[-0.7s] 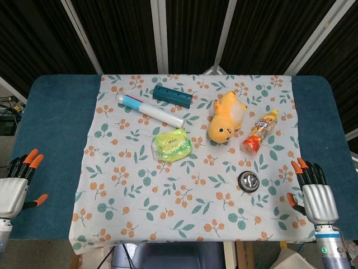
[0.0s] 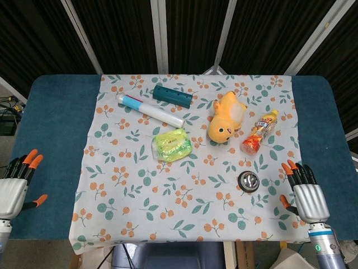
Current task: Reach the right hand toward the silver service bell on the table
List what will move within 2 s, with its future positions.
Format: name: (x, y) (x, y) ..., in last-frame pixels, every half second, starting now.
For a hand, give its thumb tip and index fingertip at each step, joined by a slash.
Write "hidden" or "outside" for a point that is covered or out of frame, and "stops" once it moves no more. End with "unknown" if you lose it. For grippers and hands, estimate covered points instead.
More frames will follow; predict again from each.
right robot hand: (281, 196)/(282, 164) (269, 196)/(264, 169) (264, 196)/(257, 171) (262, 199)/(254, 175) (263, 200)/(254, 176)

